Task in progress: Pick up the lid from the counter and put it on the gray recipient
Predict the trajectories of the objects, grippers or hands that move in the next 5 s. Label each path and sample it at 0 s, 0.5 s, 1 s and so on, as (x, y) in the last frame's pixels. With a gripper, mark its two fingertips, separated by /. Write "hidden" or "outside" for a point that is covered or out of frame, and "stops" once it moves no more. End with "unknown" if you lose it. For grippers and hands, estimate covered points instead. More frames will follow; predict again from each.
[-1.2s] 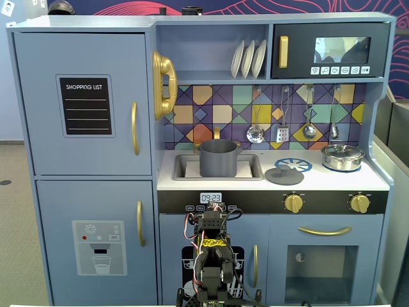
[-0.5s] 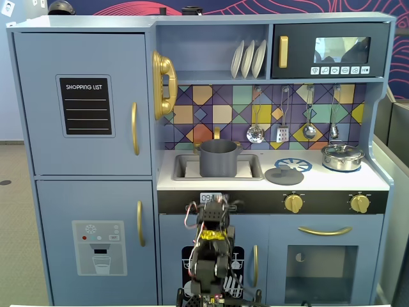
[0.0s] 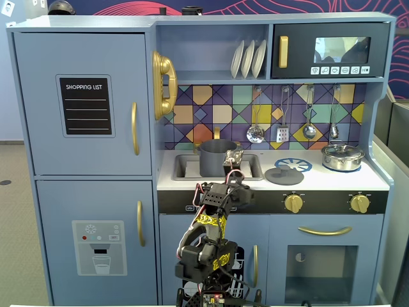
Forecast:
gray pot lid: (284, 175) (284, 175) (284, 175) (284, 175) (284, 175) (280, 163) (276, 151) (264, 141) (222, 136) (219, 141) (219, 144)
black robot gripper: (234, 185)/(239, 187) (248, 180)/(257, 182) (262, 174)/(275, 177) (277, 169)/(293, 171) (281, 169)/(293, 171) (277, 157)/(287, 159) (273, 145)/(281, 146) (261, 134)/(268, 135) (218, 129)/(225, 129) (215, 134)/(222, 134) (214, 137)/(224, 137)

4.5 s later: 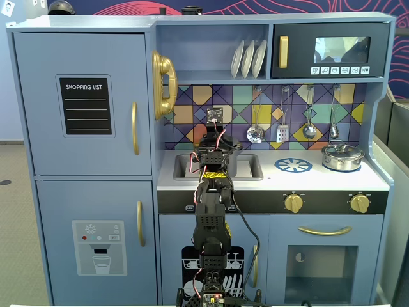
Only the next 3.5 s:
black robot gripper: (215, 134)/(222, 134) (214, 137)/(224, 137) (213, 154)/(222, 154) (211, 174)/(219, 174) (210, 192)/(216, 192) (212, 200)/(217, 200) (213, 209)/(217, 209) (213, 216)/(218, 216)

